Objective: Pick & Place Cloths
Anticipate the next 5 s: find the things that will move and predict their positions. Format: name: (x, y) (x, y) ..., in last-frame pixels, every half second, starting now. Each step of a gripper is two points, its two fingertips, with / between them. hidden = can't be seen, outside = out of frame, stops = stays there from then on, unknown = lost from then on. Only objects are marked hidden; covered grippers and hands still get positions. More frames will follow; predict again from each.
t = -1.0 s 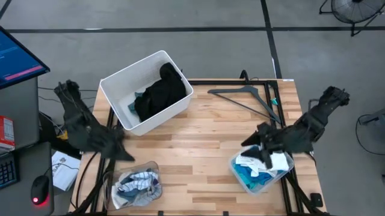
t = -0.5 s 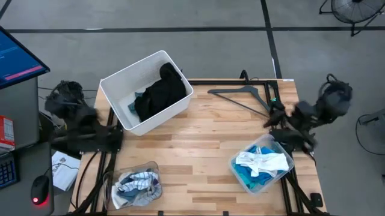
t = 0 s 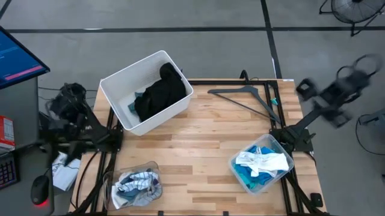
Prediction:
robot's left gripper: (63, 170)/(47, 171) (104, 164)/(92, 171) (114, 173)/(103, 179) (119, 172)/(108, 179) (122, 175)/(111, 181) stops
robot's right gripper: (317, 112)/(304, 100) (288, 130)/(277, 120) (267, 145)/(259, 135) (254, 157)/(247, 147) stops

